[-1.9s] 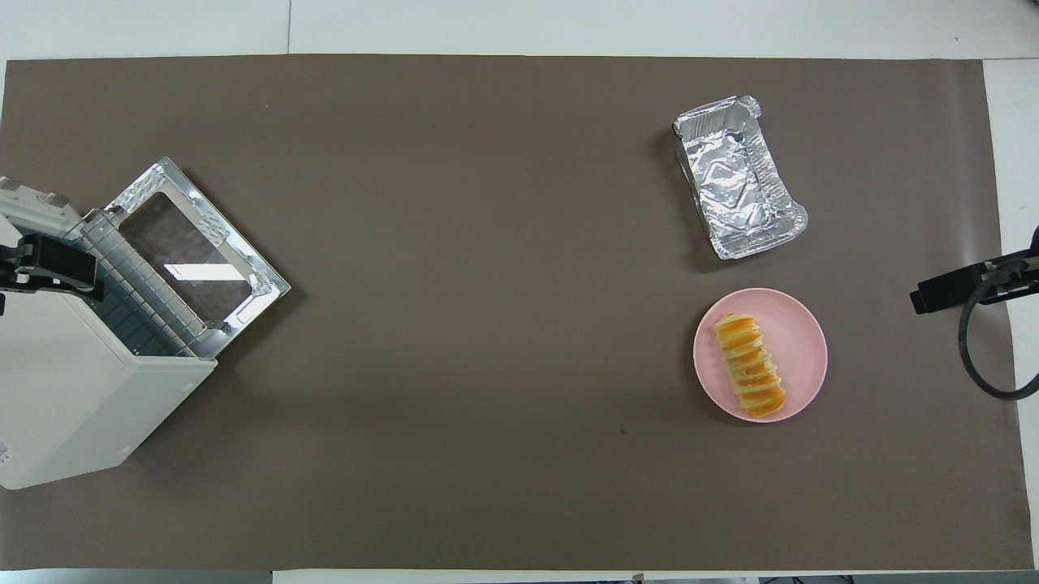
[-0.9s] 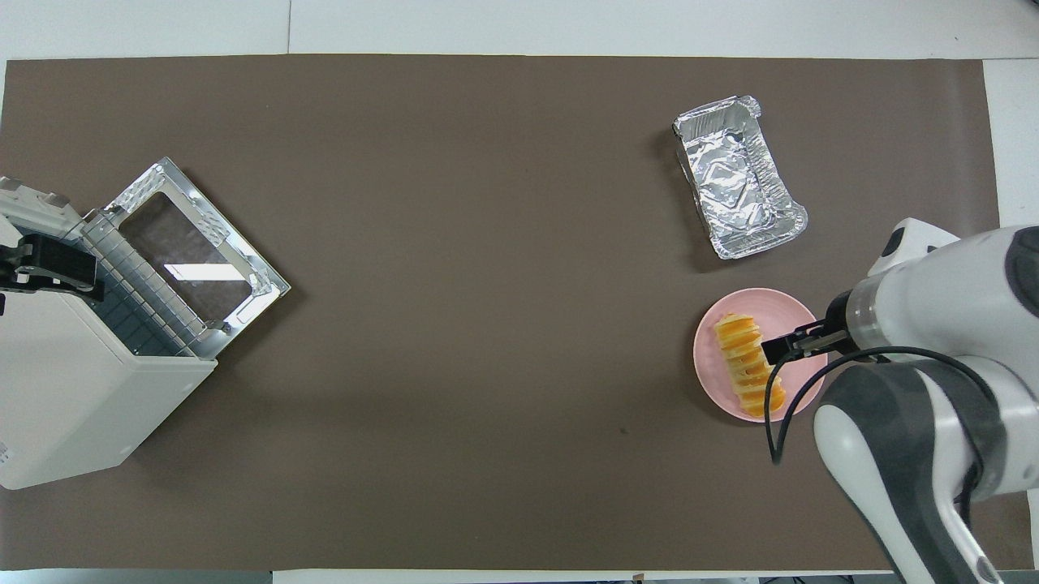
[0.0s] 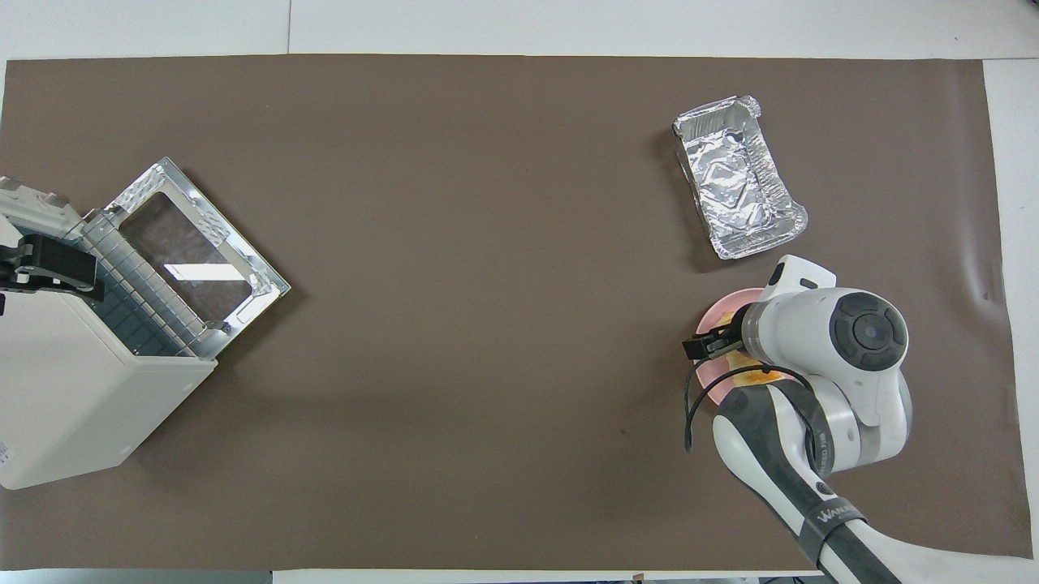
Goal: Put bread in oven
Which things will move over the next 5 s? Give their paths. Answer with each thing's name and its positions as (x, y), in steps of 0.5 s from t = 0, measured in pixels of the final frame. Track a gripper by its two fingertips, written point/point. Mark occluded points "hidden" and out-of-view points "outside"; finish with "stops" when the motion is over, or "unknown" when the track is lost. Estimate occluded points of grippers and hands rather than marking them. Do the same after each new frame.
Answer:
ridged golden bread roll: (750, 365) (750, 365) (752, 362) (770, 326) (781, 240) (761, 189) (734, 174) (731, 172) (731, 172) (736, 175) (736, 183)
robot's right gripper: (750, 318)/(698, 339) (754, 316)/(703, 335) (738, 321)/(722, 327) (761, 295)/(754, 298) (776, 199)/(769, 202) (747, 132)/(739, 134) (727, 122)/(721, 124) (756, 126)/(715, 137) (803, 120)/(748, 137) (775, 147)/(745, 158) (763, 159)/(762, 159)

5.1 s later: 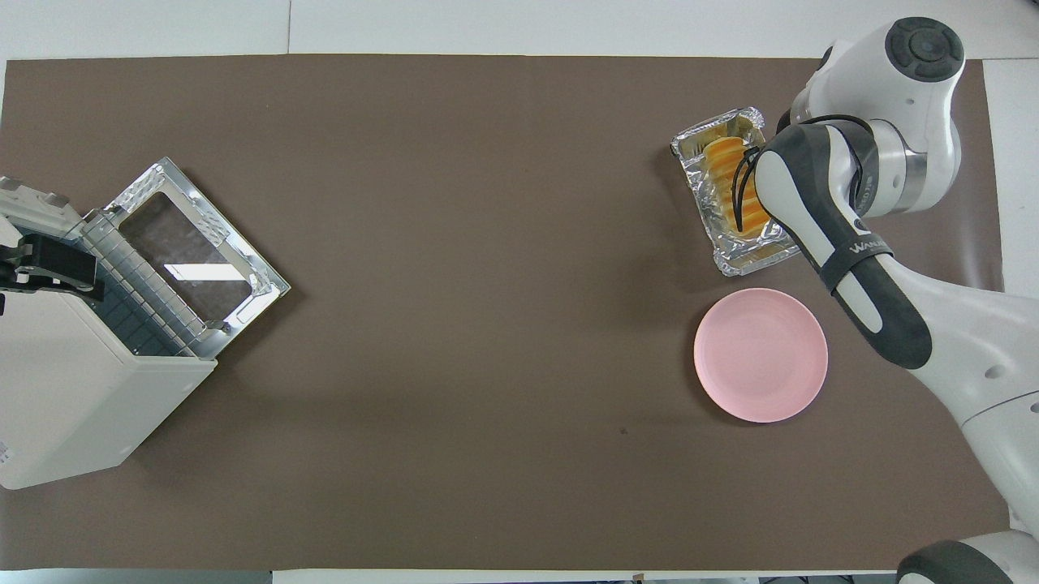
ridged golden bread roll: (735, 185) (691, 188) (529, 242) (461, 272) stops
aluminium foil tray: (740, 191) (694, 192) (524, 248) (452, 280) stops
robot's left gripper: (91, 291)/outside (91, 291)/outside (91, 291)/outside (91, 291)/outside (91, 291)/outside (91, 291)/outside (91, 291)/outside (91, 291)/outside (91, 291)/outside (91, 291)/outside (119, 273)/(26, 285)
robot's right gripper: (765, 160)/(764, 161) (721, 161)/(720, 161) (533, 221)/(532, 221) (495, 258)/(494, 258) (522, 271)/(481, 271) (761, 195)/(689, 203) (906, 239)/(822, 250) (1024, 274)/(934, 282) outside/(977, 275) outside/(971, 266) outside/(971, 275)

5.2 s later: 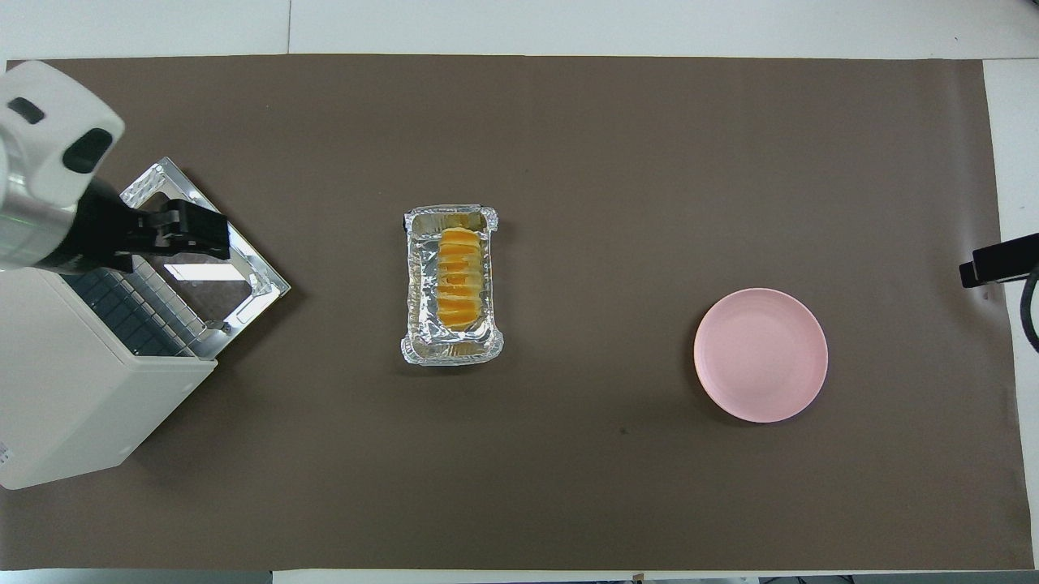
ridged golden bread roll: (459, 277) (459, 277) (459, 277) (460, 277) (459, 276) (337, 235) (192, 218) (125, 239) (106, 257) (113, 271) (119, 283)
aluminium foil tray: (451, 286) (451, 286) (451, 286) (452, 286) (453, 285) (333, 244) (189, 229) (121, 251) (101, 267) (108, 278) (113, 286)
robot's left gripper: (223, 246)/(132, 260) (465, 241)/(394, 260) (502, 256)/(446, 271) (528, 271)/(476, 286) (498, 294)/(494, 295) (393, 224)/(392, 225) (217, 192)/(216, 193) (177, 223)/(176, 224) (144, 251)/(143, 252) (161, 260)/(160, 261) (159, 267)/(158, 268)

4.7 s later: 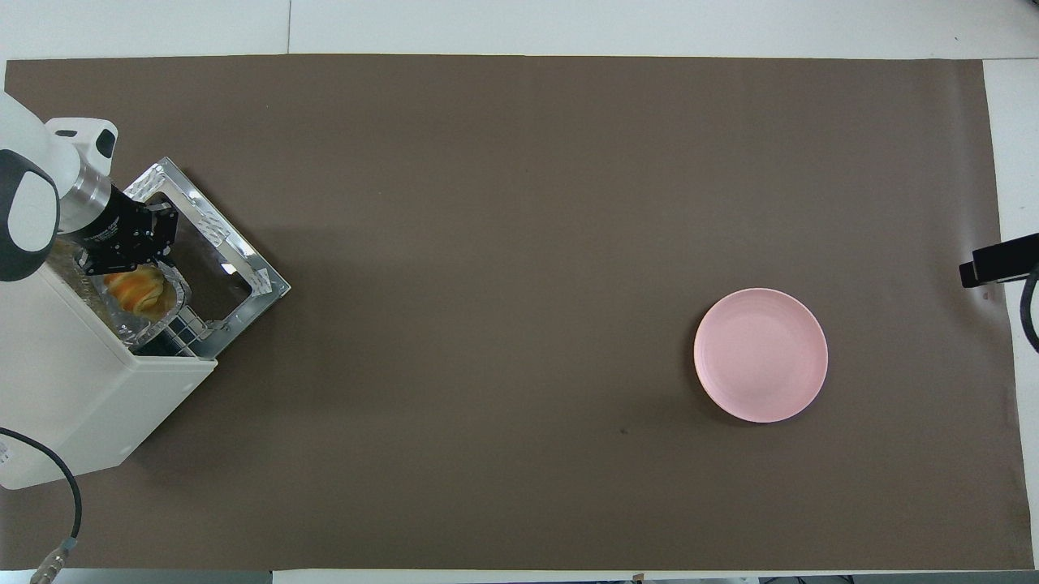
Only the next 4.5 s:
robot's left gripper: (165, 260)/(164, 261) (159, 273)/(158, 274) (161, 279)/(160, 280) (169, 251)/(132, 278) (161, 212)/(101, 250) (121, 198)/(45, 229) (42, 258)/outside (65, 268)/outside (54, 266)/outside (76, 261)/outside

